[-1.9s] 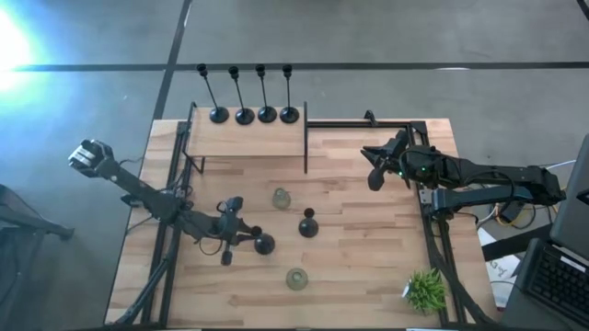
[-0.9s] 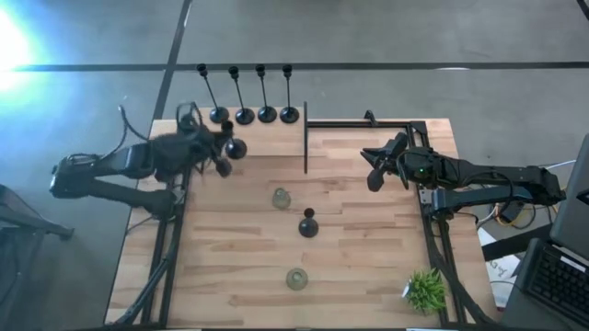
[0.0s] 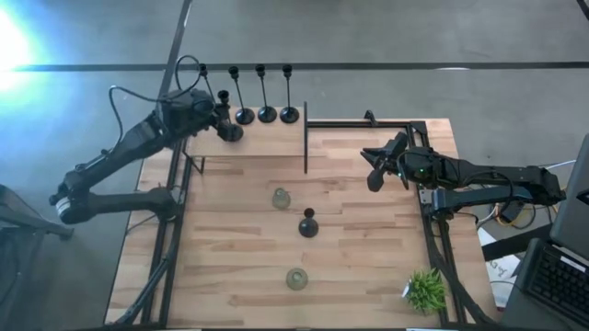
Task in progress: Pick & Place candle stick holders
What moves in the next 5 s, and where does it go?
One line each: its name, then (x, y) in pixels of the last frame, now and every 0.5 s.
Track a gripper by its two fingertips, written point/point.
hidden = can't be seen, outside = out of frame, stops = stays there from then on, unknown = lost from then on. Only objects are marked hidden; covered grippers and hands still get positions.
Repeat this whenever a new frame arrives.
robot's left gripper: (225, 106)/(226, 107) (231, 104)/(231, 104) (220, 104)/(220, 104) (218, 100)/(219, 100) (221, 100)/(222, 100) (220, 102)/(221, 103) (220, 103)/(223, 105) (215, 101)/(221, 106) (206, 111)/(214, 118) (201, 139)/(203, 150) (193, 148)/(194, 158)
robot's right gripper: (361, 153)/(362, 151) (361, 153)/(362, 151) (360, 154)/(361, 152) (360, 154)/(361, 151) (359, 153)/(361, 151) (359, 153)/(361, 151) (359, 153)/(361, 151) (359, 153)/(361, 151) (359, 153)/(361, 151) (342, 189)/(342, 186) (323, 210)/(323, 207)

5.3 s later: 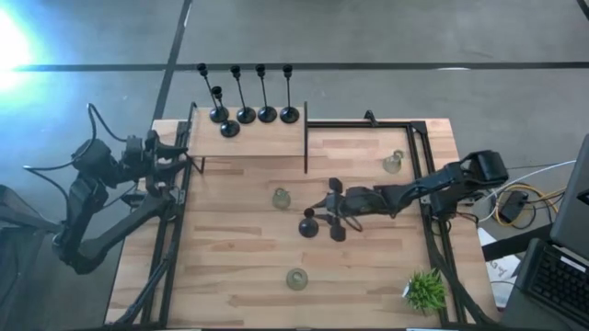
short black candlestick holder: (308, 223) (308, 223) (308, 223) (308, 223) (308, 223) (291, 193) (281, 158) (271, 122) (275, 117) stops
robot's right gripper: (311, 216)/(311, 208) (308, 226)/(308, 218) (309, 224)/(308, 215) (307, 222)/(306, 216) (305, 219)/(305, 219) (288, 186)/(288, 186) (278, 137)/(278, 137) (270, 115)/(270, 115) (273, 110)/(273, 109) stops

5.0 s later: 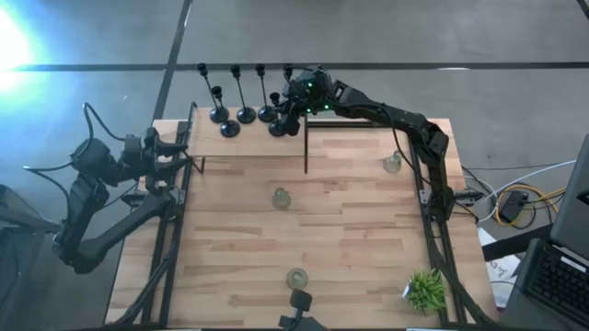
robot's right gripper: (274, 110)/(274, 109) (273, 113)/(274, 110) (274, 116)/(277, 107) (288, 129)/(289, 120) (333, 165)/(334, 158) (383, 162)/(387, 159) (388, 160)/(392, 157) (386, 160)/(392, 155) (390, 160)/(396, 155) (390, 160)/(394, 157) (393, 160)/(393, 160)

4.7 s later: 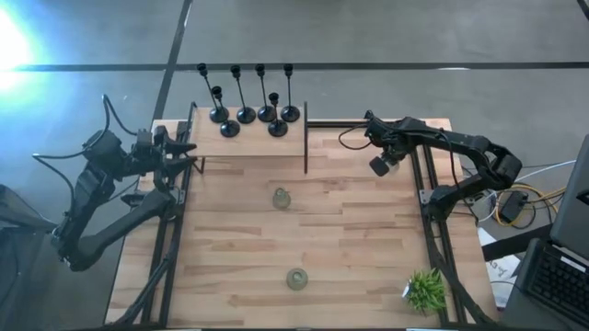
clear glass candle holder: (393, 162) (391, 164) (351, 181) (304, 222) (288, 213) (288, 216) stops
robot's left gripper: (202, 145)/(203, 155) (203, 150)/(203, 160) (202, 175)/(195, 186) (213, 188)/(205, 196) (233, 193)/(226, 204) (266, 198)/(261, 210) (285, 198)/(280, 210) (294, 206)/(288, 216) (297, 208)/(291, 219) (297, 210)/(293, 217) (297, 207)/(293, 214)
robot's right gripper: (391, 159)/(392, 158) (395, 160)/(395, 159) (362, 176)/(362, 175) (314, 214)/(314, 214) (297, 204)/(297, 203) (297, 208)/(297, 208) (298, 212)/(298, 212) (296, 212)/(296, 212) (296, 212)/(296, 212) (296, 212)/(296, 212) (303, 201)/(301, 196)

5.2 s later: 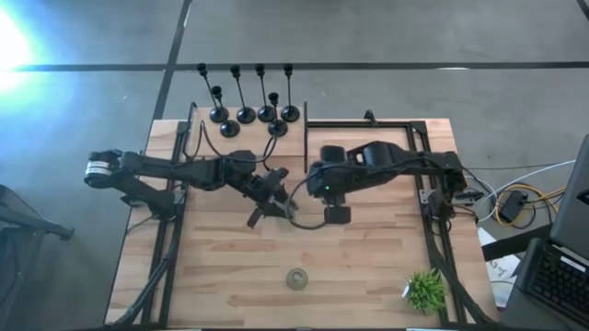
clear glass candle holder: (287, 218) (286, 206) (285, 178) (284, 151) (286, 143) (289, 140) stops
robot's left gripper: (295, 207)/(291, 214) (294, 197)/(292, 205) (292, 168)/(293, 175) (288, 141)/(291, 148) (286, 134)/(290, 140) (290, 129)/(294, 135) (292, 127)/(296, 133) (293, 128)/(297, 134) stops
robot's right gripper: (320, 194)/(320, 185) (346, 190)/(348, 180) (351, 189)/(353, 181) (352, 188)/(355, 180) (351, 186)/(354, 178) (348, 184)/(350, 176) stops

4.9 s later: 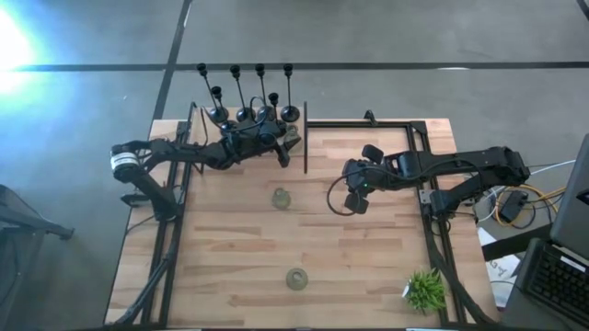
clear glass candle holder: (281, 199) (281, 199) (281, 199) (281, 199) (281, 199) (281, 199) (281, 199) (281, 199) (276, 190) (270, 180) (267, 174)
robot's left gripper: (293, 126)/(299, 137) (290, 127)/(297, 139) (284, 133)/(290, 144) (275, 156)/(279, 170) (260, 187)/(262, 201) (259, 191)/(262, 204) (270, 189)/(274, 202) (284, 190)/(287, 202) (286, 189)/(289, 197) (282, 185)/(284, 191) (259, 147)/(265, 152)
robot's right gripper: (345, 183)/(348, 175) (346, 183)/(349, 175) (346, 183)/(349, 176) (347, 188)/(350, 180) (353, 193)/(355, 187) (349, 192)/(351, 185) stops

